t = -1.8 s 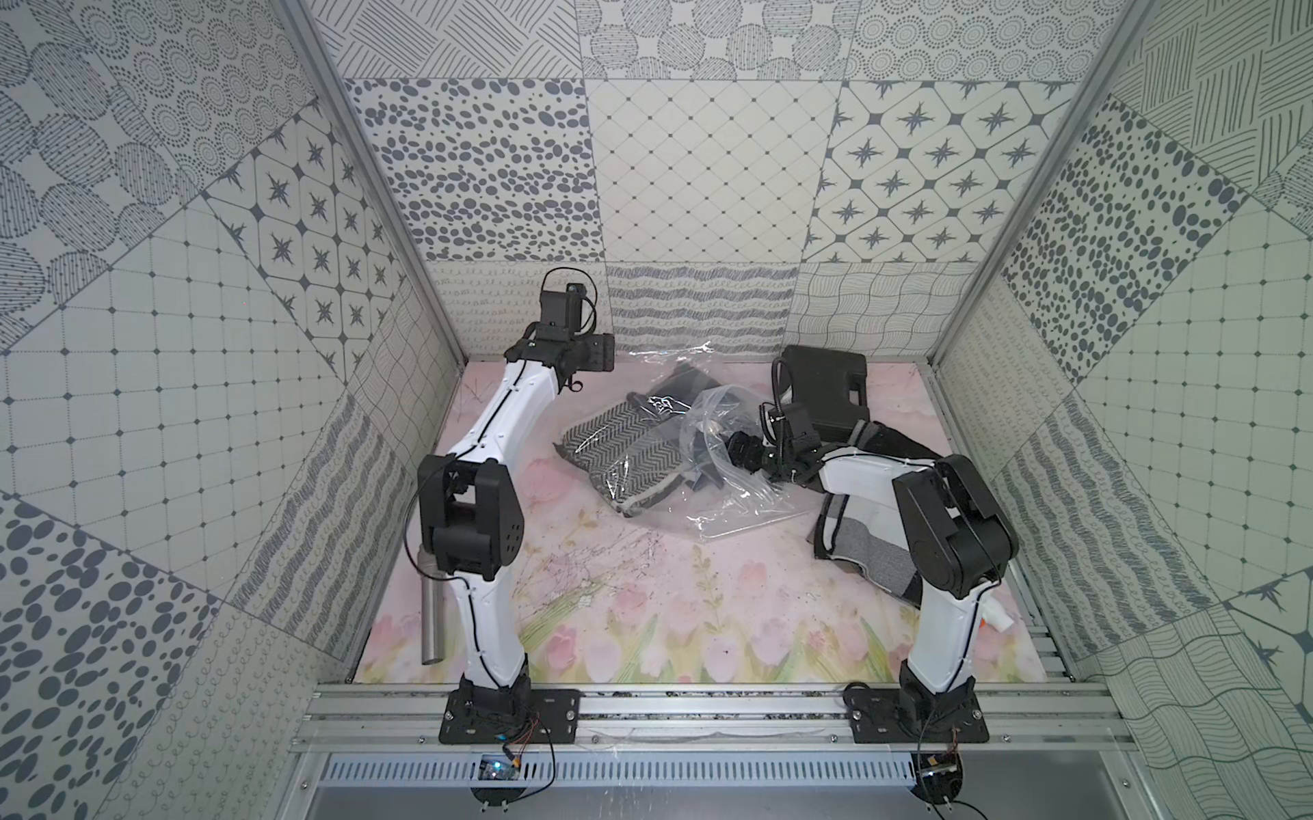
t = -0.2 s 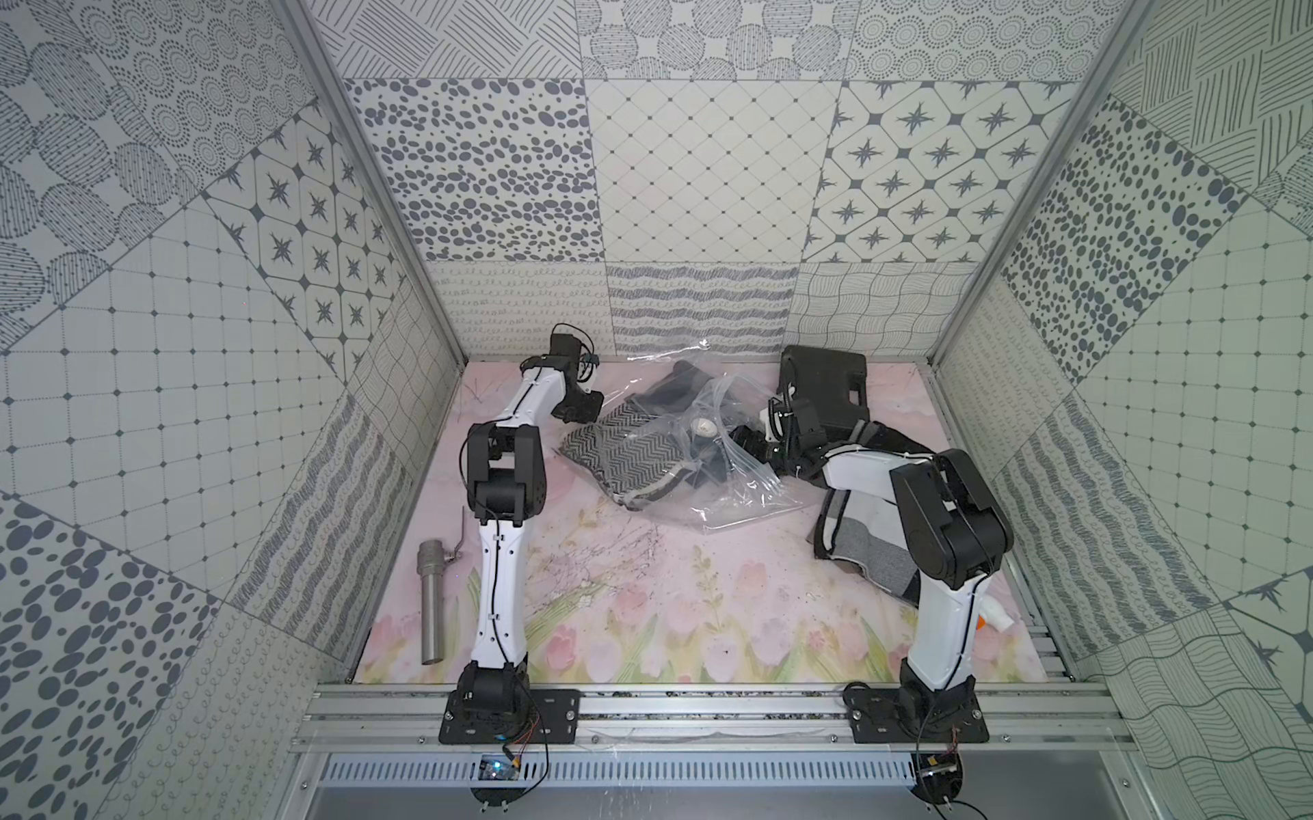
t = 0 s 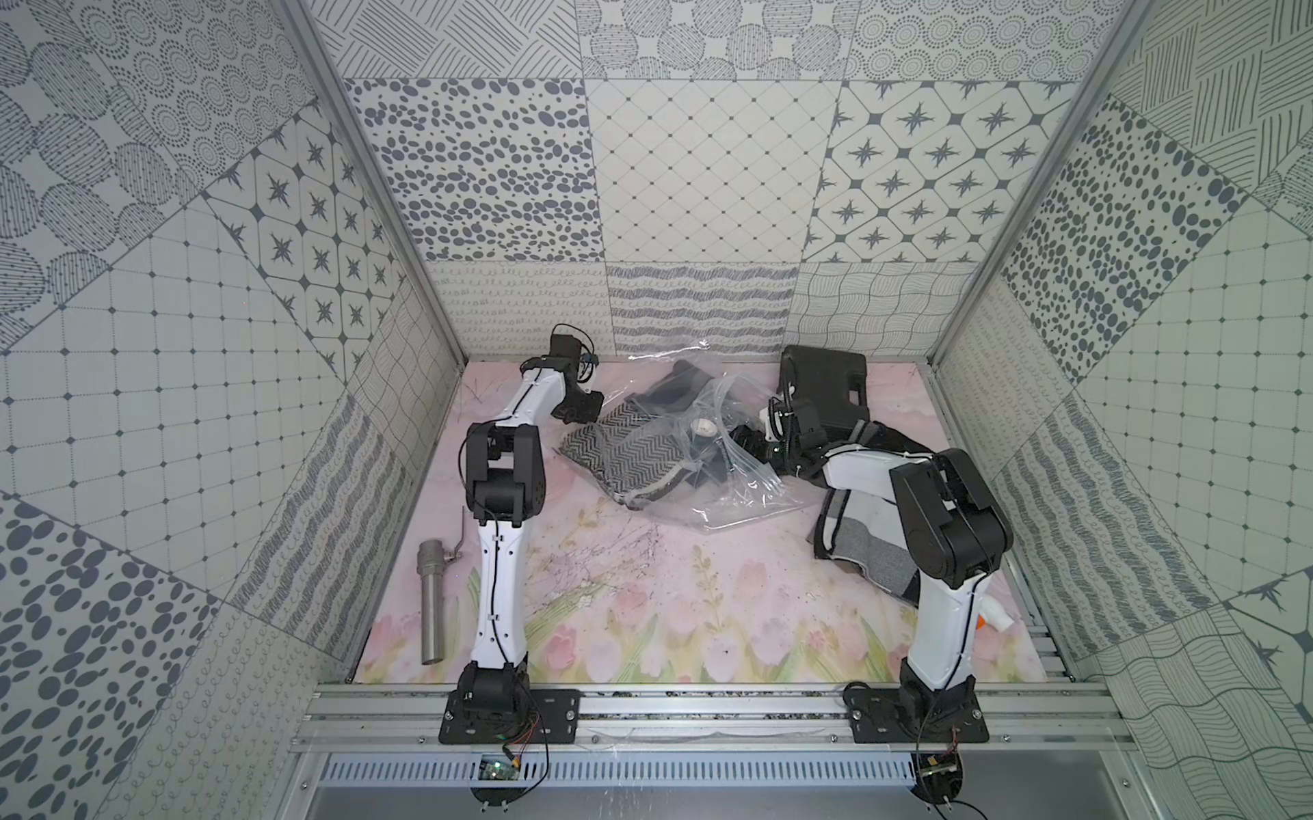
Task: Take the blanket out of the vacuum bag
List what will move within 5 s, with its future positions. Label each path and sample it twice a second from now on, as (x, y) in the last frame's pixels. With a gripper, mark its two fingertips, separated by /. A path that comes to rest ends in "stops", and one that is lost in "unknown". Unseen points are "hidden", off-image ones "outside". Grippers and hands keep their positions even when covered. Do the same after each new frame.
clear plastic vacuum bag: (681, 441) (681, 453) (681, 465) (681, 467) (684, 467) (679, 467) (685, 462) (674, 461) (667, 466) stops
navy plaid blanket: (687, 416) (683, 418) (677, 426) (679, 428) (692, 433) (695, 439) (713, 450) (764, 452) (851, 419) (898, 407) (951, 393)
black and white zigzag blanket: (628, 453) (626, 467) (630, 486) (630, 486) (635, 489) (631, 484) (636, 461) (609, 451) (589, 457) stops
robot's left gripper: (591, 418)/(592, 419) (586, 418)/(586, 418) (592, 452)/(593, 452) (593, 452)/(594, 452) (597, 450)/(598, 450) (596, 437)/(597, 437) (588, 399)/(589, 399) (542, 391)/(543, 391) (521, 401)/(522, 401) stops
robot's right gripper: (717, 446)/(746, 468) (717, 448)/(742, 473) (709, 456)/(722, 472) (711, 468)/(712, 470) (724, 445)/(725, 448) (701, 451)/(701, 454) (726, 442)/(727, 445) (788, 426)/(789, 429) (889, 377)/(888, 380) (953, 356)/(952, 359) (998, 359)/(997, 362)

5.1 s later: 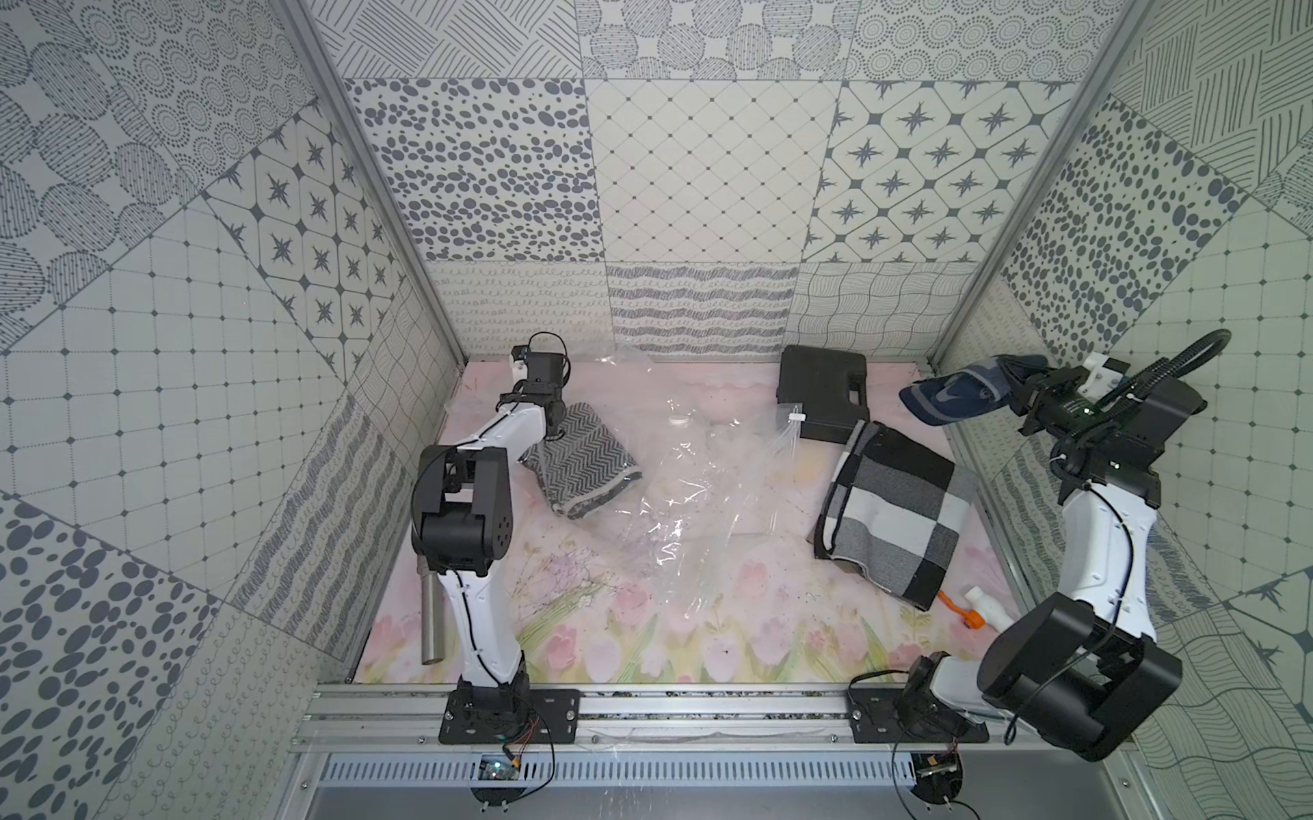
navy plaid blanket: (964, 389) (923, 457) (933, 443) (954, 421) (905, 466) (905, 472) (905, 494) (899, 507) stops
robot's right gripper: (1000, 360)/(999, 363) (954, 431)/(954, 434) (977, 410)/(977, 413) (1000, 383)/(1000, 386) (889, 465)/(889, 468) (904, 453)/(904, 456) (867, 515)/(868, 530) (884, 462)/(890, 501) (881, 460)/(881, 504) (878, 474)/(886, 522) (861, 435)/(896, 469)

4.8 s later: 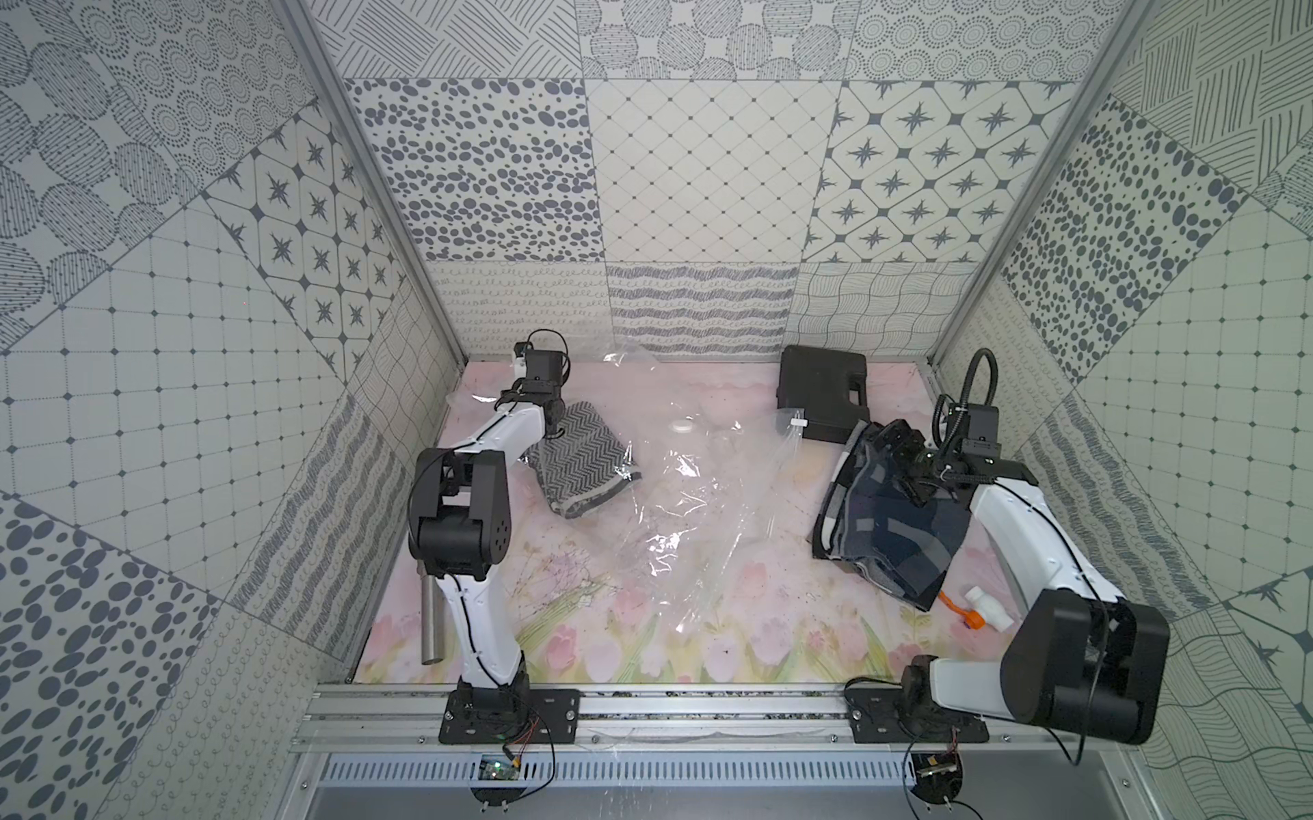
robot's left gripper: (520, 401)/(521, 401) (520, 406)/(521, 406) (520, 406)/(521, 406) (520, 407)/(521, 407) (521, 404)/(522, 404) (523, 403)/(524, 403) (524, 411)/(525, 411) (525, 411)/(526, 411) (526, 413)/(527, 412) (524, 427)/(525, 426) (525, 438)/(526, 437)
robot's right gripper: (865, 437)/(892, 477) (861, 462)/(883, 477) (871, 464)/(873, 466) (870, 430)/(872, 432) (859, 388)/(893, 412) (788, 498)/(809, 519) (777, 511)/(798, 529) (783, 522)/(799, 535) (750, 507)/(764, 519) (707, 503)/(720, 516) (680, 489)/(691, 500)

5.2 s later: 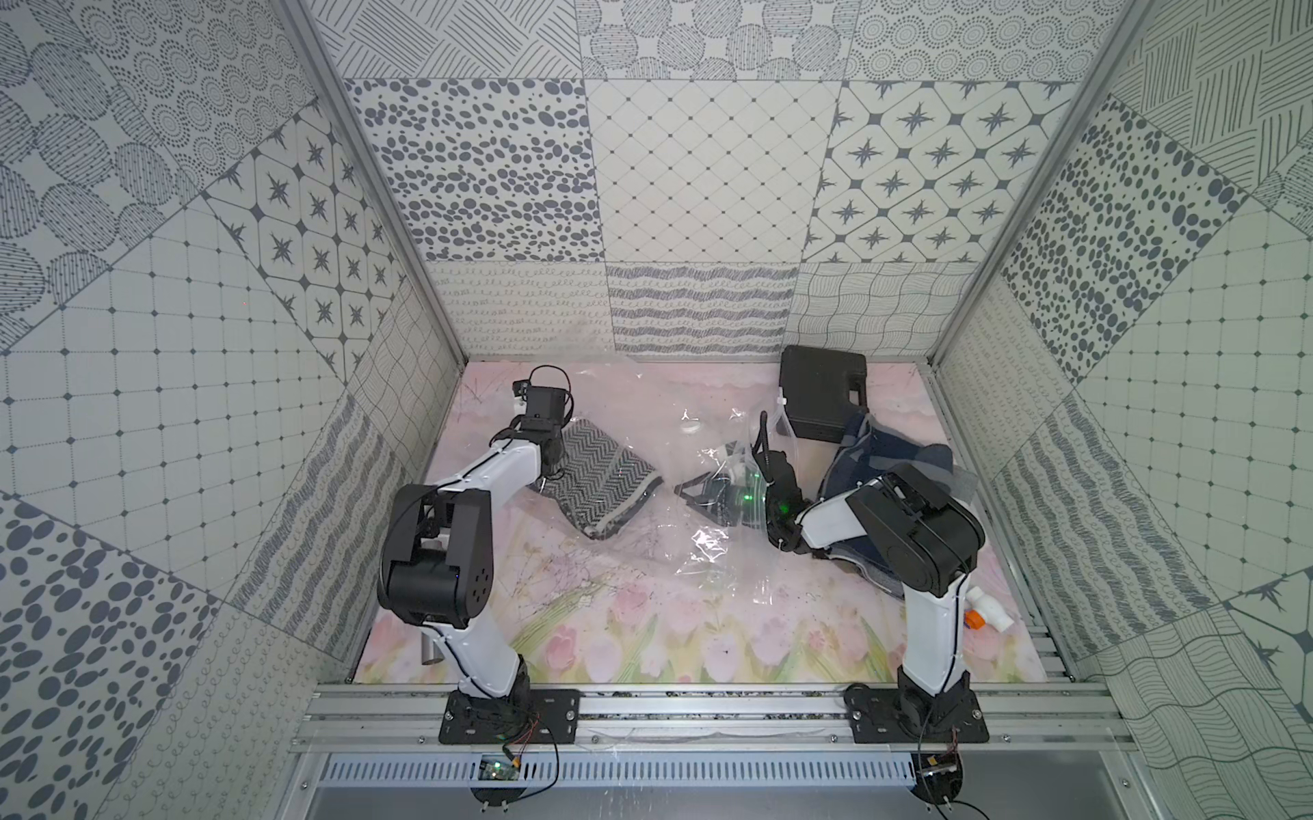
clear plastic vacuum bag: (648, 474) (648, 469) (645, 467) (644, 467) (644, 468) (644, 469) (663, 481) (684, 492) (697, 494) stops
black and white zigzag blanket: (599, 478) (601, 480) (601, 480) (601, 480) (602, 481) (603, 484) (630, 494) (669, 501) (710, 497) (743, 495) (805, 489)
robot's right gripper: (674, 490)/(686, 502) (663, 476)/(674, 487) (657, 479)/(670, 491) (649, 469)/(657, 479) (650, 473)/(651, 474) (653, 479)/(653, 480) (673, 476)/(674, 477) (717, 505)/(718, 507) (751, 490)/(752, 491) (796, 474)/(798, 475) (835, 450)/(836, 451)

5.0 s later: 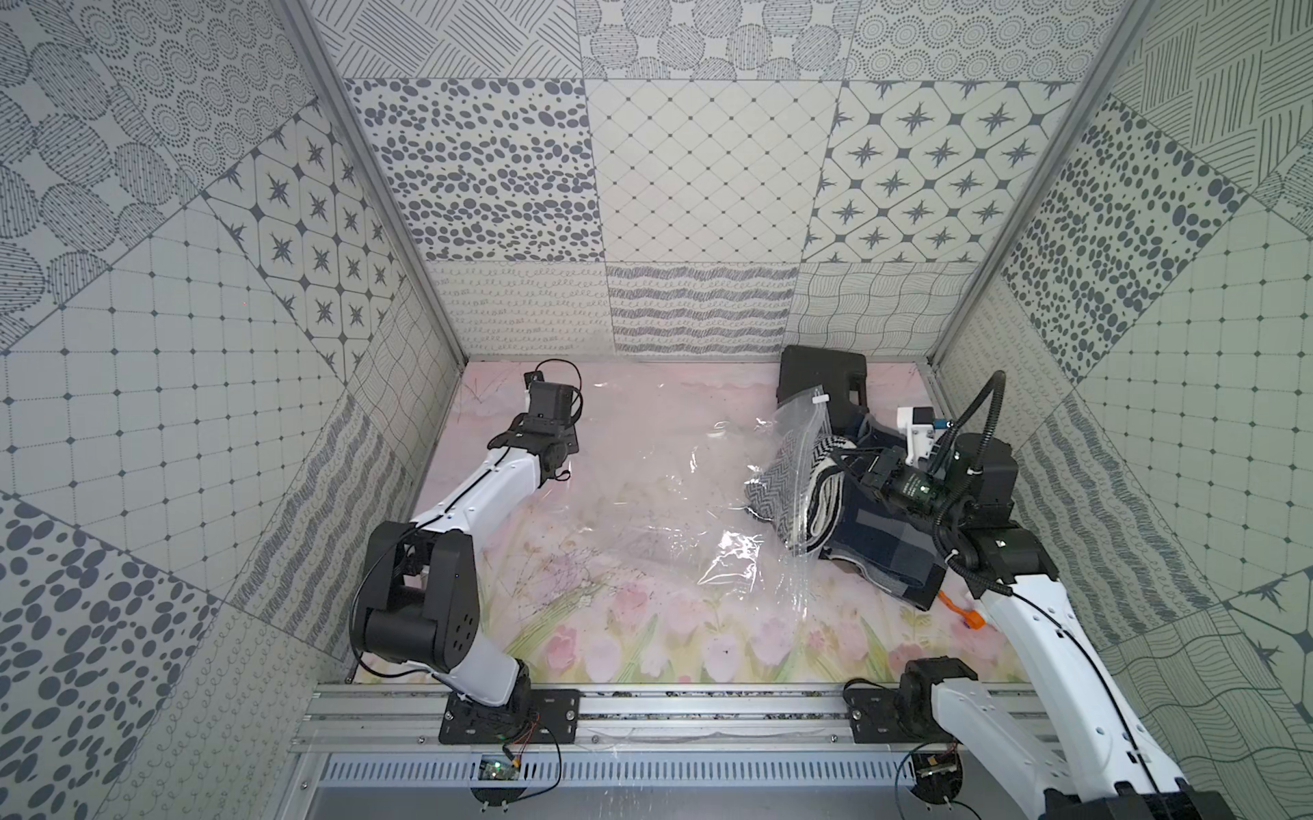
clear plastic vacuum bag: (700, 494) (695, 496) (700, 498) (703, 498) (704, 498) (704, 498) (683, 486) (663, 474) stops
black and white zigzag blanket: (802, 490) (851, 476) (899, 469) (964, 466) (956, 453) (944, 441) (949, 410) (951, 381) (928, 365) (888, 386) (879, 441)
robot's left gripper: (544, 433)/(545, 432) (543, 430)/(544, 430) (543, 431)/(544, 431) (548, 427)/(549, 427) (550, 429)/(551, 429) (547, 435)/(548, 434) (549, 423)/(550, 423) (515, 415)/(516, 414) (511, 421)/(512, 420) (517, 429)/(517, 429) (521, 430)/(522, 429)
robot's right gripper: (833, 453)/(834, 454) (884, 431)/(885, 432) (932, 422)/(933, 423) (1003, 420)/(1006, 422) (985, 435)/(988, 437) (980, 395)/(982, 397) (997, 363)/(998, 365) (985, 337)/(986, 339) (961, 321)/(962, 323) (942, 362)/(944, 364) (901, 428)/(903, 430)

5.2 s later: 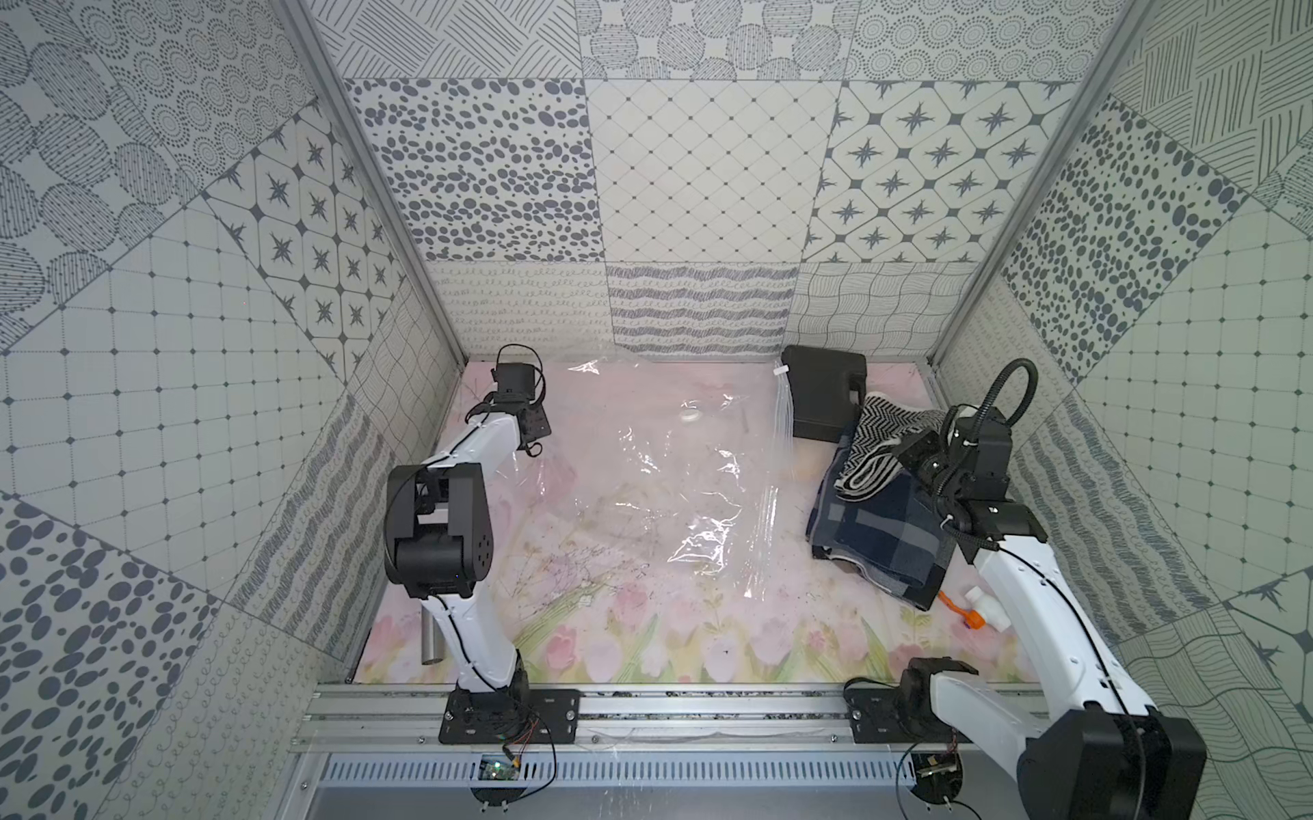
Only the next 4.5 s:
black and white zigzag blanket: (882, 447) (886, 454) (892, 463) (898, 476) (899, 483) (899, 485) (899, 486) (897, 494) stops
robot's left gripper: (522, 429)/(523, 429) (524, 430)/(525, 430) (527, 429)/(527, 429) (528, 430)/(529, 430) (529, 430)/(530, 429) (530, 430)/(530, 430) (528, 429)/(532, 428) (525, 412)/(526, 411) (541, 396)/(544, 395) (516, 409)/(565, 408)
robot's right gripper: (904, 436)/(905, 438) (910, 469)/(911, 471) (918, 497)/(920, 500) (928, 520)/(930, 522) (923, 539)/(925, 541) (924, 549)/(925, 552) (911, 542)/(946, 593) (947, 461)/(988, 502) (798, 376)/(822, 392) (755, 417)/(777, 433)

